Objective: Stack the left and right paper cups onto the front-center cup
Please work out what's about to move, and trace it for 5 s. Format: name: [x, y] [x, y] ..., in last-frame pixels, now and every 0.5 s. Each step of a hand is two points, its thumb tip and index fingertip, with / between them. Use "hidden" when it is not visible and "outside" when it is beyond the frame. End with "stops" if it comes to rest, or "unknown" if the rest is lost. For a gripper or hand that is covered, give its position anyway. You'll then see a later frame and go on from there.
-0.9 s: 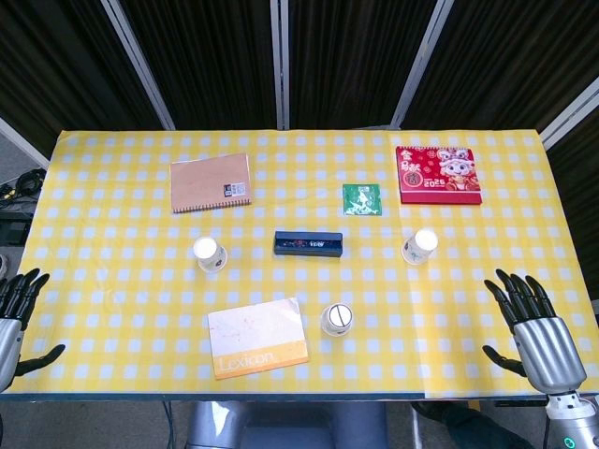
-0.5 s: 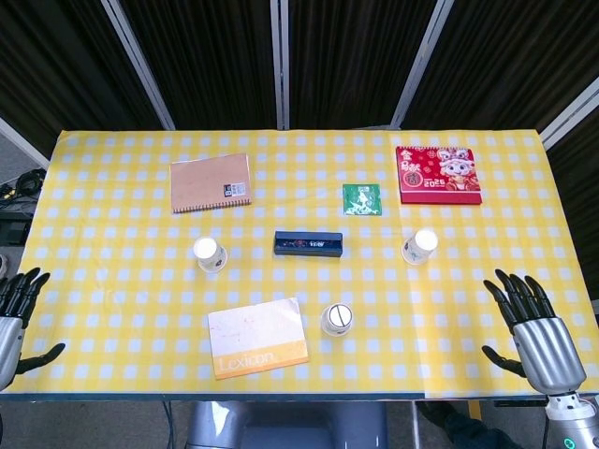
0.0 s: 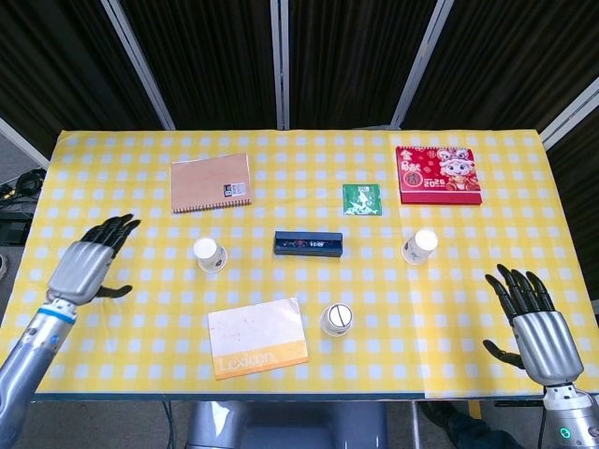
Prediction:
white paper cup: [210, 254] [210, 254] [210, 254] [214, 254] [253, 265] hidden hidden [339, 318] stops
left robot hand: [131, 287]/[140, 221] [188, 266]/[209, 208] [199, 266]/[213, 231] [205, 265]/[217, 240] [241, 277]/[257, 253] [295, 304]/[326, 285] [326, 322]/[363, 307] [334, 327]/[372, 309] [321, 303]/[366, 279] [252, 267]/[288, 223] [129, 282]/[134, 216]
right robot hand: [484, 341]/[486, 275] [492, 334]/[497, 268] [498, 333]/[505, 266] [501, 332]/[509, 266] [505, 330]/[515, 263] [512, 326]/[525, 260] [518, 324]/[533, 258] [520, 324]/[537, 257] [519, 325]/[534, 258] [512, 320]/[525, 254] [478, 296]/[474, 234]

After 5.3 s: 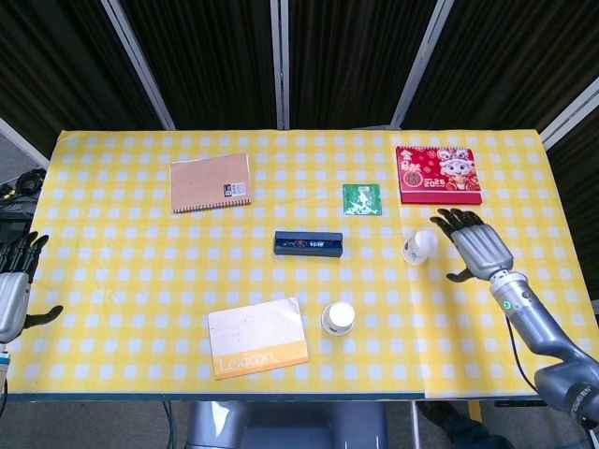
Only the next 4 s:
white paper cup: [419, 246] [419, 246] [419, 246] [413, 241] [388, 270] [369, 303] [356, 313] [348, 315] [340, 316]
left robot hand: [62, 308]/[48, 237] [63, 308]/[49, 238] [66, 306]/[54, 236] [70, 307]/[60, 237] [76, 309]/[66, 239] [73, 314]/[63, 243] stops
right robot hand: [447, 276]/[431, 218] [436, 266]/[421, 219] [433, 253]/[426, 227] [428, 245]/[422, 222] [407, 273]/[393, 247] [389, 307]/[370, 280] [376, 316]/[356, 292] [377, 321]/[349, 285] [382, 326]/[343, 275]

